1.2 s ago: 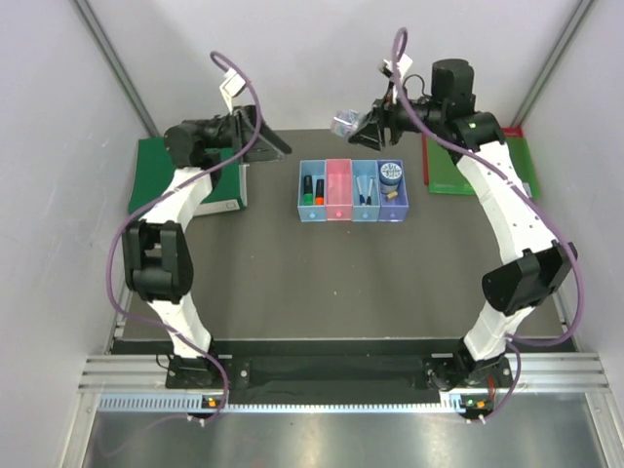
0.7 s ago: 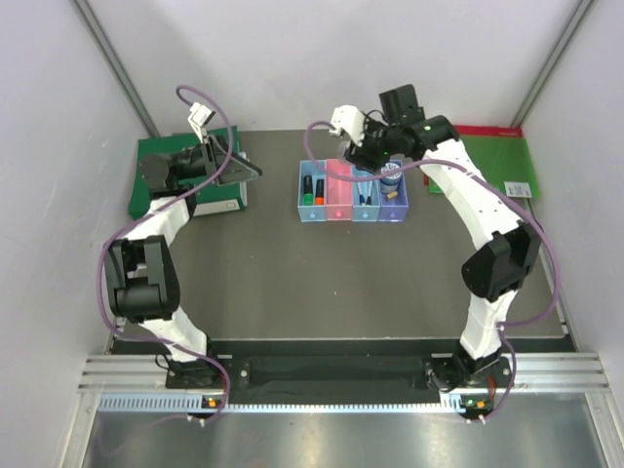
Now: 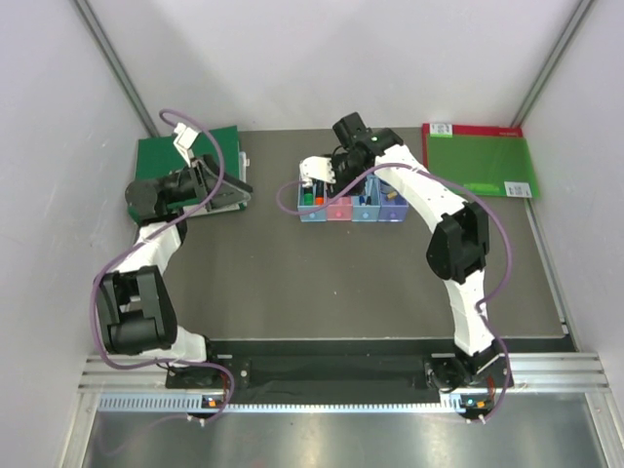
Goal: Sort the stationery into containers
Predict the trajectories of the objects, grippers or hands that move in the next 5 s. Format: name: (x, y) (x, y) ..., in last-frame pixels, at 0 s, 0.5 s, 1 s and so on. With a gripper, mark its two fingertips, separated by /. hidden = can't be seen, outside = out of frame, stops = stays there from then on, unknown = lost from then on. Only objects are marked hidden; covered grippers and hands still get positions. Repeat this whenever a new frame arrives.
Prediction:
robot's left gripper: (252, 188)/(250, 195) (244, 187)/(243, 197) (239, 190)/(239, 199) (235, 190)/(236, 200) (234, 192)/(236, 205) (230, 190)/(236, 209) (225, 188)/(233, 210) (219, 187)/(228, 208) (182, 90)/(209, 117) (172, 104)/(212, 120) (159, 138)/(202, 151)
robot's right gripper: (348, 194)/(344, 175) (352, 192)/(346, 174) (349, 187)/(341, 170) (348, 182)/(339, 165) (352, 180)/(341, 165) (349, 181)/(337, 167) (353, 185)/(336, 168) (352, 178)/(337, 149) (395, 124)/(427, 78) (461, 148)/(509, 123) (483, 156)/(523, 146)

